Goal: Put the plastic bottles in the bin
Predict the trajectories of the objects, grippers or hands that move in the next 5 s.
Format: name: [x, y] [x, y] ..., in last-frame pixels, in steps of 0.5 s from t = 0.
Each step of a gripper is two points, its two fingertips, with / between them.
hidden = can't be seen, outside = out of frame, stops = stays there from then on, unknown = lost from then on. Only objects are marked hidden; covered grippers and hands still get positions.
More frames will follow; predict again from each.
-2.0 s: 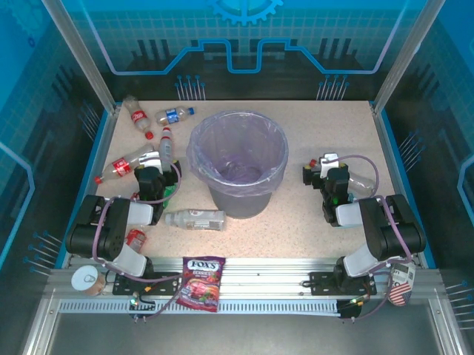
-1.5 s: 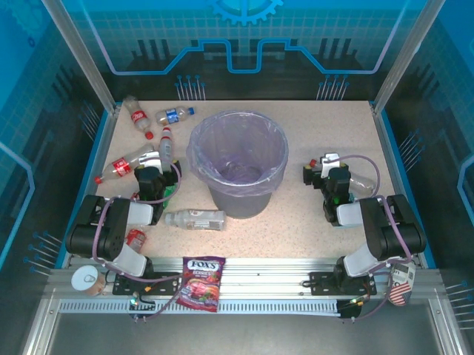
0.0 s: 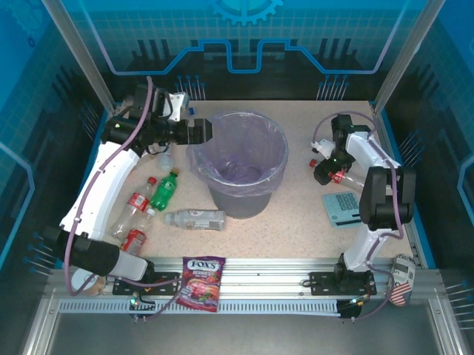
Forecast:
cola bottle with red cap: [346, 179] [346, 179] [346, 179] [349, 170] [343, 135] [297, 112] [248, 126] [241, 138] [238, 147] [237, 153] [238, 163]
robot's left gripper: [184, 133]/[209, 132] [186, 144]/[207, 144] [189, 142]/[208, 142] [192, 142]/[210, 141] [197, 141]/[211, 139] [208, 137]/[221, 135] [209, 135]/[222, 134] [202, 137]/[219, 135] [194, 132]/[211, 131] [198, 135]/[209, 135] [200, 136]/[208, 136]
robot's right gripper: [322, 180]/[340, 165] [320, 184]/[337, 169] [324, 180]/[337, 168] [328, 168]/[339, 159] [336, 122]/[352, 116] [281, 104]/[296, 93] [229, 129]/[240, 118] [229, 141]/[240, 132] [229, 148]/[240, 141] [228, 153]/[242, 146] [227, 156]/[245, 145]

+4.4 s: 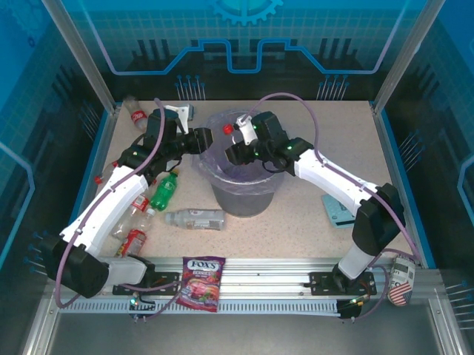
gray bin with plastic liner: [242, 161] [242, 161] [243, 161] [252, 160] [262, 158] [268, 156] [273, 153] stops
cola bottle with red cap: [237, 151] [238, 162] [237, 168] [246, 166] [254, 165] [260, 162] [265, 160] stops
robot's left gripper: [197, 135]/[210, 135] [200, 136]/[208, 136] [202, 137]/[208, 137] [206, 135]/[209, 134] [224, 128]/[227, 128] [236, 121]/[244, 120] [215, 109]/[240, 105] [187, 110]/[206, 97] [221, 116]/[241, 105] [221, 127]/[242, 118] [222, 140]/[241, 135]
robot's right gripper: [229, 152]/[242, 145] [227, 156]/[244, 145] [228, 141]/[248, 126] [289, 140]/[311, 136] [308, 151]/[328, 153] [313, 146]/[329, 149] [315, 141]/[333, 144] [315, 143]/[334, 145] [322, 149]/[344, 152] [328, 154]/[354, 155] [329, 157]/[356, 158]

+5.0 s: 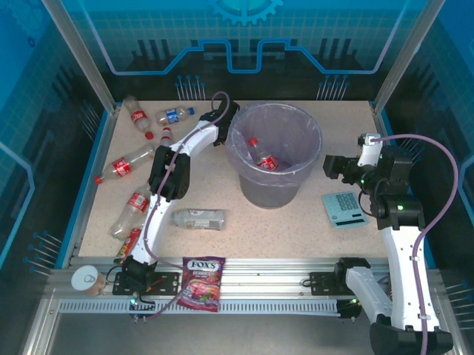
clear bottle with green label: [232, 136] [217, 142] [200, 136] [182, 112] [232, 109] [276, 133] [275, 143] [274, 150] hidden hidden hidden
robot's left gripper: [222, 140]/[240, 135] [214, 144]/[227, 140] [195, 125]/[207, 119] [171, 97]/[184, 90] [226, 89]/[241, 88] [278, 110]/[293, 114] [277, 130]/[291, 134] [276, 135]/[290, 139] [274, 135]/[294, 139] [268, 118]/[294, 126] [182, 120]/[211, 120]
robot's right gripper: [329, 157]/[356, 158] [326, 157]/[352, 158] [322, 147]/[338, 149] [320, 139]/[331, 142] [322, 139]/[332, 142] [322, 142]/[332, 145] [314, 145]/[322, 147] stops

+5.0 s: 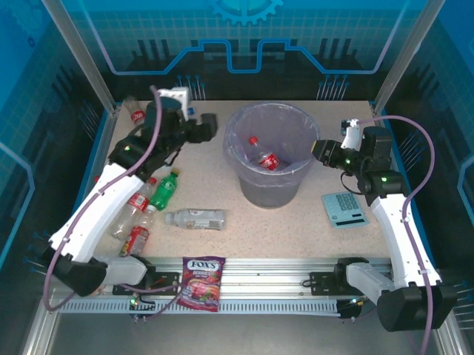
clear bottle with white label: [196, 220] [196, 220] [196, 220] [197, 219] [197, 218] [198, 217] [199, 214] [197, 197] [192, 159] [222, 107] [264, 111]
robot's left gripper: [183, 119]/[213, 119] [162, 192]/[188, 188] [174, 234]/[195, 216] [184, 229]/[196, 206] [185, 229]/[194, 206] [188, 227]/[194, 209] [189, 222]/[195, 207] [186, 206]/[193, 193] [174, 168]/[185, 157] [186, 98]/[202, 91] [261, 101]/[278, 102]
robot's right gripper: [313, 145]/[319, 146] [309, 147]/[315, 148] [310, 149]/[316, 150] [311, 150]/[317, 151] [311, 150]/[317, 152] [310, 151]/[316, 152] [309, 148]/[320, 151] [313, 150]/[326, 156] [311, 153]/[325, 159] [306, 151]/[317, 156] [304, 150]/[313, 154]

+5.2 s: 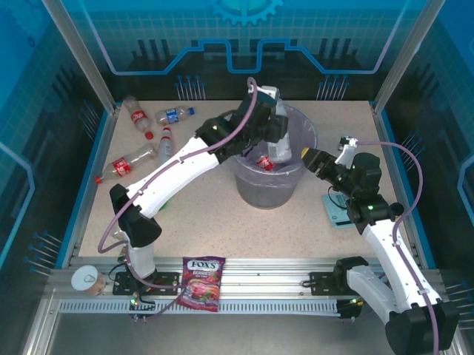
clear bottle with white label: [278, 130] [274, 142] [273, 150] [275, 157] stops
green bottle with yellow cap: [164, 190] hidden hidden hidden [164, 190] [164, 190] [167, 193] [174, 201] [179, 207] [180, 206] [178, 185]
robot's left gripper: [265, 119]/[281, 122] [262, 136]/[277, 138] [260, 145]/[277, 145] [255, 137]/[283, 141] [147, 123]/[176, 116] [156, 176]/[179, 170] [161, 182]/[184, 178] [172, 191]/[195, 189] [171, 207]/[192, 204] [174, 205]/[192, 202] [173, 187]/[190, 184]

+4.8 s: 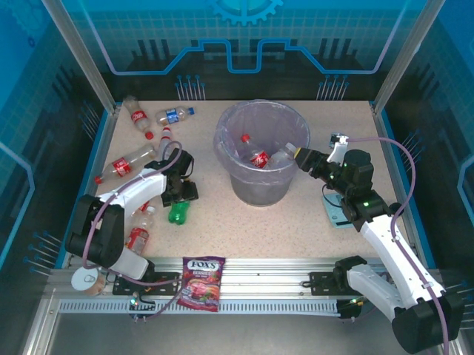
gray bin with plastic liner: [262, 151] [262, 151] [262, 151] [262, 151] [262, 151] [262, 151] [262, 151] [253, 151] [247, 151] stops
cola bottle with red cap: [257, 156] [257, 156] [257, 156] [257, 156] [257, 156] [257, 156] [257, 156] [247, 157] [241, 157] stops
clear bottle with white label: [278, 159] [278, 159] [278, 159] [278, 159] [278, 159] [278, 159] [278, 159] [270, 158] [265, 158] stops
green bottle with yellow cap: [181, 203] [174, 158] [235, 113] [264, 114] [261, 136] [261, 149] [259, 157] [249, 159] [244, 158] stops
robot's left gripper: [174, 201]/[191, 198] [168, 155]/[186, 153] [217, 84]/[237, 87] [267, 109]/[284, 115] [258, 131]/[274, 135] [257, 144]/[274, 148] [254, 142]/[277, 146] [199, 120]/[223, 116] [158, 135]/[182, 126] [153, 149]/[173, 142] [156, 133]/[173, 130]

